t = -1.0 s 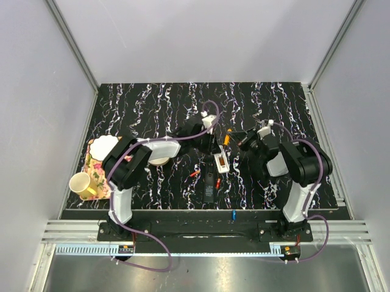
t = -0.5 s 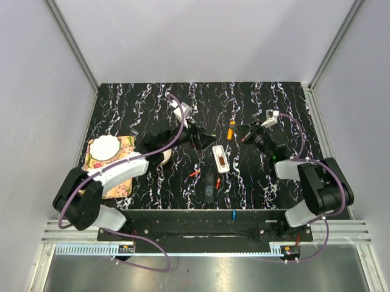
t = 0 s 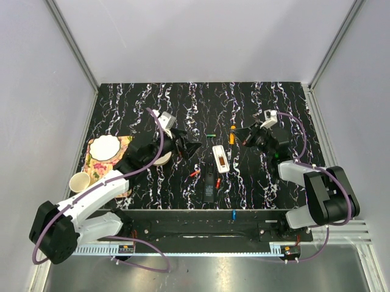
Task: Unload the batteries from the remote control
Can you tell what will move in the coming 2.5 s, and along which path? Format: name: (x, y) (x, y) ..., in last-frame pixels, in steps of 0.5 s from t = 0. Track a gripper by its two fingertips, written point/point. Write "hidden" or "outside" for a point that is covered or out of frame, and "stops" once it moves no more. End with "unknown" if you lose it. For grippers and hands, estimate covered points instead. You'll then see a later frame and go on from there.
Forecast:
orange-handled screwdriver: (232, 140) (237, 150) (233, 155) (230, 156) stops
left gripper: (186, 159)/(202, 144) (181, 162)/(197, 145) (179, 162)/(194, 145) (177, 162)/(191, 144) (170, 161)/(174, 144) (161, 160)/(161, 142)
right gripper: (232, 130)/(233, 133) (237, 140)/(238, 143) (235, 144)/(241, 154) (233, 136)/(240, 146) (243, 133)/(250, 145) (258, 138)/(259, 153)

